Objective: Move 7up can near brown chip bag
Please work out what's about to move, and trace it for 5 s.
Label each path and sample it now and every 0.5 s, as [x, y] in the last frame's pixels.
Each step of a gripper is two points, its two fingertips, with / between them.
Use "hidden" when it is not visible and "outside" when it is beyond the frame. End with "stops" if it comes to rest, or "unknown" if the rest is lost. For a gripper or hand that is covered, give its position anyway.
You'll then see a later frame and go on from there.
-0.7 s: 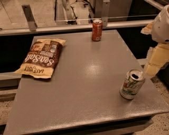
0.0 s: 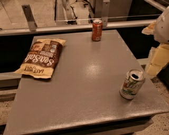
white and green 7up can: [132, 84] [132, 84] [132, 84] [132, 84] [132, 84] [131, 86] [131, 84] [138, 72] [137, 67] [129, 63] [114, 55]
robot gripper with yellow fingers: [149, 76]/[143, 32] [148, 88]/[145, 45] [145, 98]/[142, 55] [139, 104]/[137, 62] [131, 107]/[133, 66] [125, 99]/[132, 73] [124, 91]/[132, 73] [130, 79]/[139, 61] [129, 73]/[138, 56] [121, 69]/[130, 52] [107, 61]/[115, 45]

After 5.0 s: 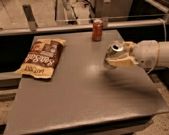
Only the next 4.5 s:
white and green 7up can: [114, 55] [97, 51] [84, 51] [73, 52] [68, 53] [67, 53] stops
robot gripper with yellow fingers: [107, 61]/[115, 45] [91, 56]/[99, 42] [78, 55]/[86, 42] [67, 56]/[74, 43] [62, 56]/[69, 44] [61, 57]/[67, 44] [62, 59]/[67, 44] [75, 60]/[80, 41] [88, 61]/[93, 38] [97, 62]/[102, 35]

